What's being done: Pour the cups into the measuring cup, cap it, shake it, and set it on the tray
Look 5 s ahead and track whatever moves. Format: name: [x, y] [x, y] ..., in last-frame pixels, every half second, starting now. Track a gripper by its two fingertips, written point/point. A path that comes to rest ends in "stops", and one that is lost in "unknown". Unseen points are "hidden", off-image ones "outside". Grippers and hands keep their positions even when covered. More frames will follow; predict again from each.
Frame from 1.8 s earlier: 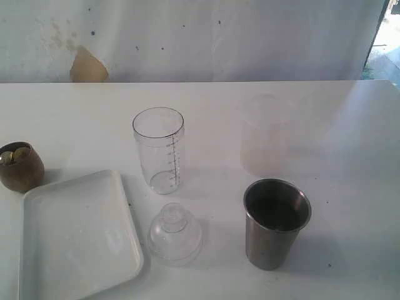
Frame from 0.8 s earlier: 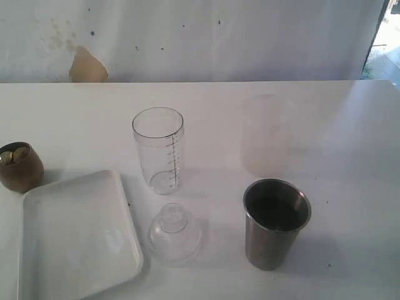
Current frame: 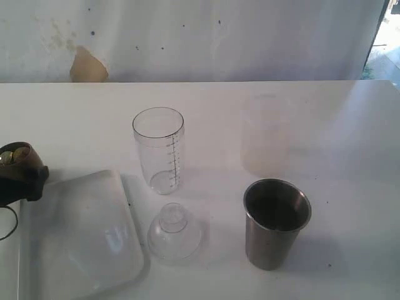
brown wooden cup: [21, 167] [21, 167] [21, 167] [20, 165] [22, 148] [63, 93] [127, 54] [134, 74] [137, 75] [141, 77] [148, 80]
brown and gold pieces: [16, 157] [16, 157] [16, 157] [16, 155] [19, 139] [60, 84] [127, 45] [139, 71] [142, 76] [146, 82] [152, 90]
robot's left gripper: outside/[45, 171] outside/[51, 159] [1, 158]/[52, 158] [4, 164]/[53, 164] [15, 157]/[52, 158] [34, 80]/[70, 86] [128, 41]/[160, 66] [130, 59]/[155, 92] [133, 55]/[151, 95] [141, 55]/[152, 97] [154, 56]/[153, 100]

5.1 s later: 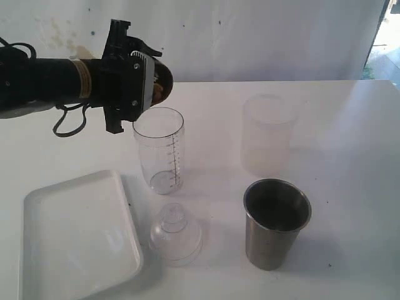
brown wooden cup: [150, 80] [152, 81] [151, 81] [149, 81] [149, 81] [149, 81] [156, 75] [99, 58] [54, 52] [59, 88] [65, 123]
brown and gold pieces: [154, 91] [155, 95] [158, 126] [160, 151] [162, 169] [164, 175] stops
robot's left gripper: [159, 54]/[155, 98] [165, 55]/[153, 95] [167, 58]/[151, 95] [168, 63]/[146, 93] [171, 63]/[147, 90] [171, 64]/[147, 89] [168, 45]/[164, 90] [163, 35]/[171, 82] [30, 77]/[70, 72] [50, 116]/[85, 112] [57, 125]/[92, 126]

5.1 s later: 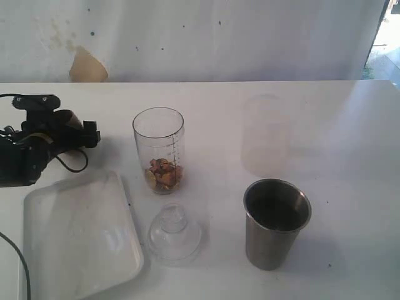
robot's left gripper: [53, 125]/[96, 125] [43, 93]/[92, 95] [8, 28]/[45, 25] outside outside outside outside outside outside outside outside

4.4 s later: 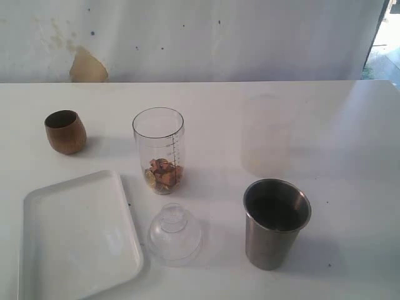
robot's right gripper: outside outside outside [385, 174]/outside [294, 215]/[350, 179] [273, 243]/[321, 195] [282, 232]/[334, 193] [270, 250]/[315, 210] [257, 247]/[297, 210] [245, 246]/[278, 207] [239, 243]/[271, 205]

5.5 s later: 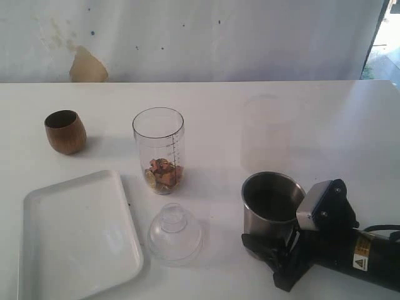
steel cup: [272, 216] [273, 213] [263, 188] [237, 129] [210, 70] [198, 55] [190, 69] [186, 70] [183, 72] [181, 73] [180, 75]
robot's right gripper: [244, 239]/[266, 209] [244, 237]/[267, 208] [244, 199]/[269, 175] [219, 131]/[247, 111] [188, 94]/[217, 72] [181, 81]/[208, 62] [177, 94]/[200, 70] [176, 97]/[193, 66] [177, 99]/[192, 65] [178, 100]/[191, 64] [181, 101]/[189, 63]

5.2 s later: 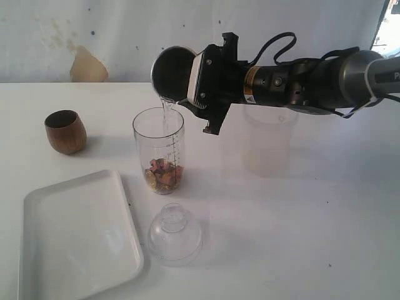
brown and gold pieces: [164, 175] [164, 175] [164, 175] [164, 175] [164, 174] [163, 172] [163, 170] [163, 168] stops
steel cup: [179, 76] [178, 77] [178, 71] [178, 66] [178, 68] [178, 70] [178, 69] [180, 53] [181, 38] [183, 20] [190, 7]
robot's right gripper: [182, 101]/[189, 63] [183, 101]/[188, 63] [183, 94]/[188, 54] [185, 88]/[189, 48] [187, 88]/[187, 48] [188, 87]/[186, 48] [188, 85]/[184, 46] [187, 83]/[184, 43] [166, 64]/[190, 39] [145, 32]/[175, 17] [164, 19]/[201, 5]

